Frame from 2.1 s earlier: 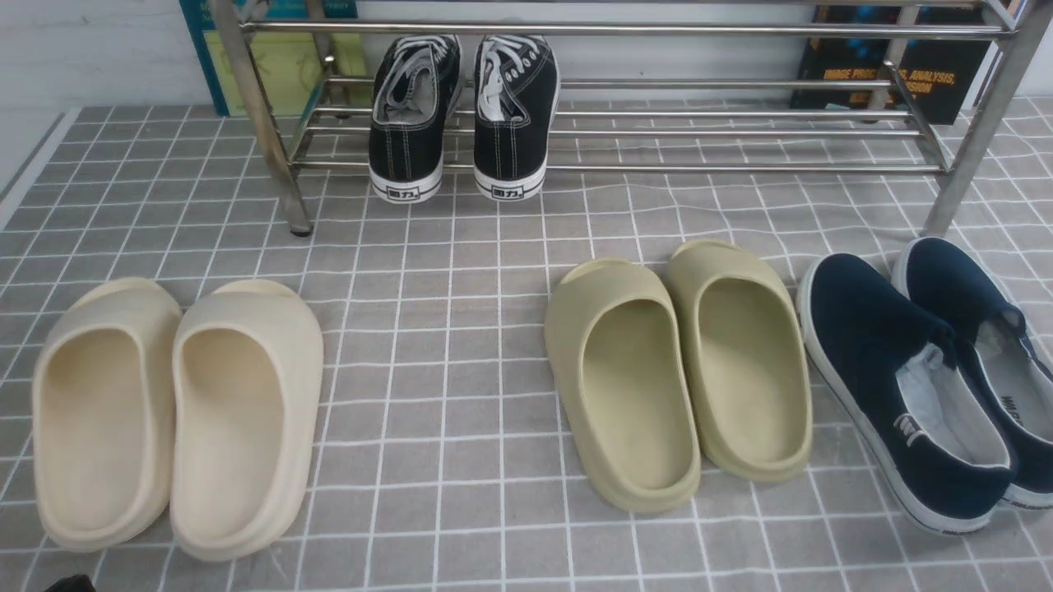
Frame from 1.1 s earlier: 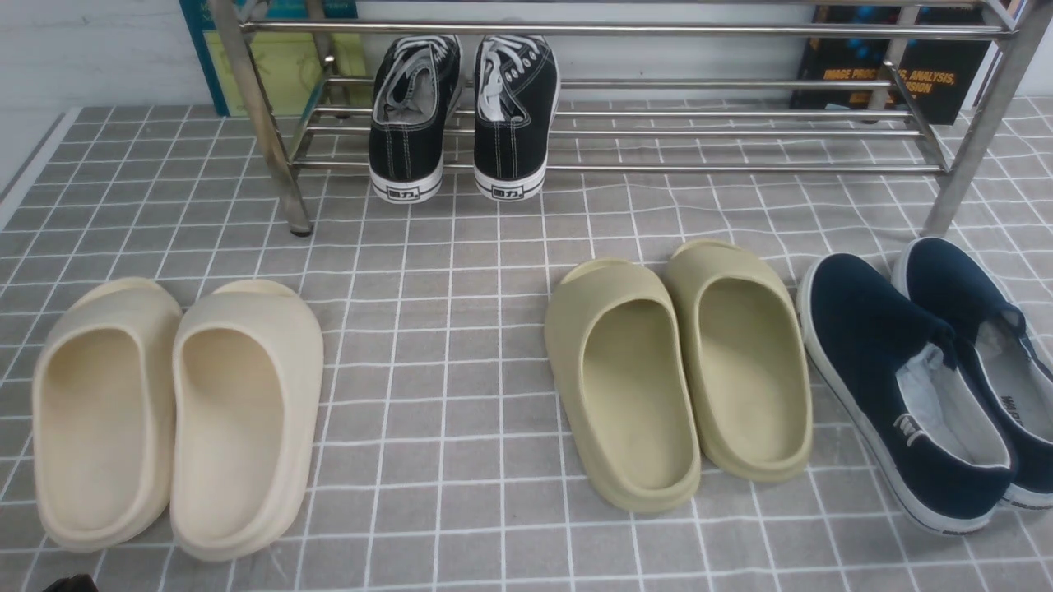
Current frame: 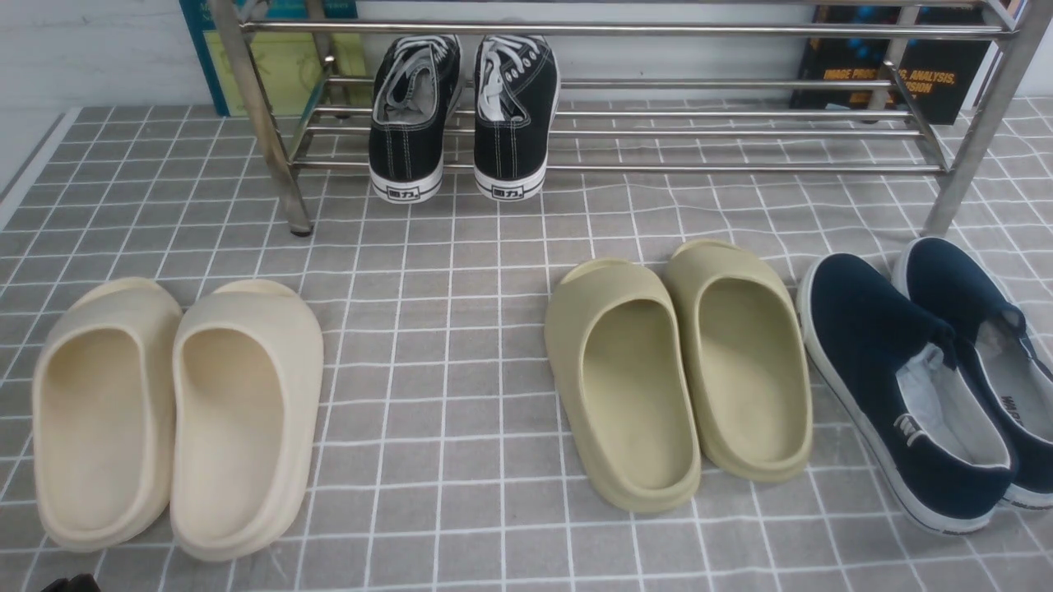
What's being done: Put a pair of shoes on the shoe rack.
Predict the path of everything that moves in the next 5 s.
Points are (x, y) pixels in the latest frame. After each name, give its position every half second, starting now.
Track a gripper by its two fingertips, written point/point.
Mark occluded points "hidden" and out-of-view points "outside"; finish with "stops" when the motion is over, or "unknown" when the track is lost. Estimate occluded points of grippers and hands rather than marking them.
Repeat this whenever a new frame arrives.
navy canvas shoe: (903, 391) (903, 391) (903, 391) (903, 391) (903, 391) (903, 391) (910, 380) (921, 310) (839, 210) (771, 139) (747, 125)
robot's right gripper: outside outside outside outside outside (908, 466)/(966, 436) (916, 482)/(922, 479) (936, 373)/(942, 370) (829, 268)/(834, 266) (767, 193)/(772, 190) (744, 174)/(758, 167)

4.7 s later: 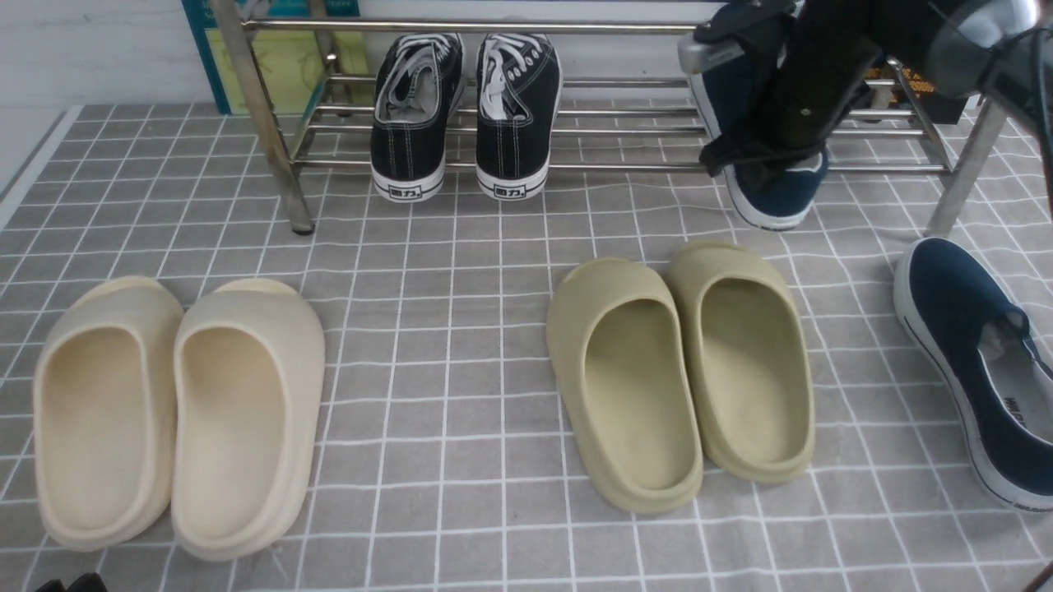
navy canvas shoe: (757, 120) (740, 128) (738, 129) (737, 130) stops
navy canvas shoe: (987, 372) (987, 372) (987, 372) (987, 372) (987, 372) (1009, 336) (985, 273) (926, 198) (866, 148) (831, 118) (823, 118)
robot's right gripper: (753, 181)/(757, 178) (749, 166)/(784, 151) (819, 45)/(873, 25) (996, 366)/outside (989, 430)/(1051, 419) (1003, 452)/(1008, 450) (972, 348)/(978, 346) (917, 254)/(922, 252) (870, 221)/(874, 219) (815, 191)/(819, 190) (822, 188)/(826, 186)

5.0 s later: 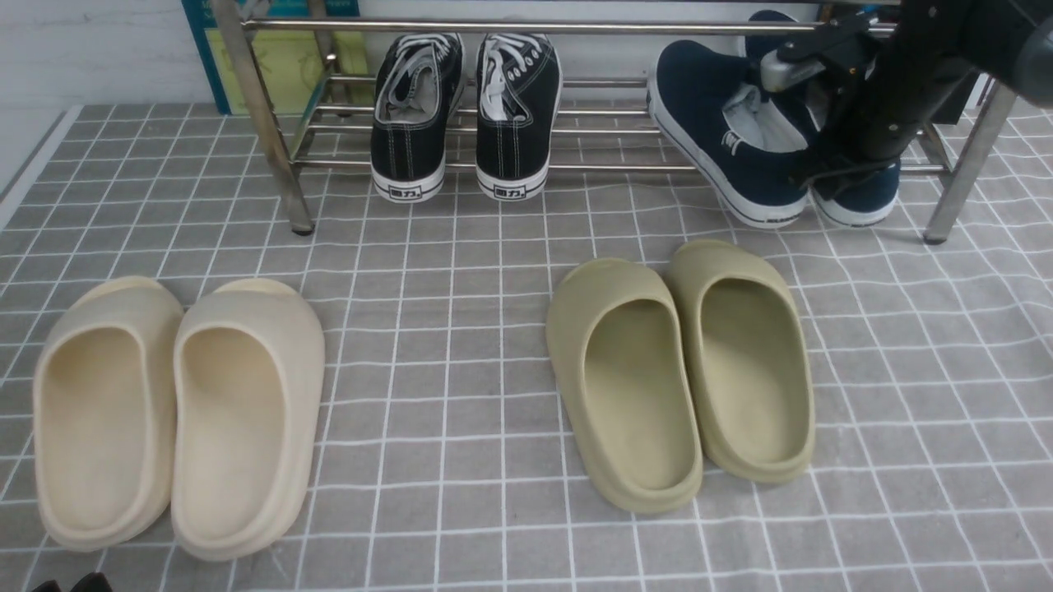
navy canvas shoe: (729, 132) (729, 132) (729, 132) (729, 132) (729, 132) (719, 123) (704, 111) stops
robot's right gripper: (822, 188)/(826, 186) (828, 150)/(873, 129) (937, 184)/(938, 183) (868, 206)/(868, 206) (865, 200)/(865, 200) (750, 181)/(751, 181) (743, 179)/(744, 178) (876, 70)/(878, 69) outside outside outside

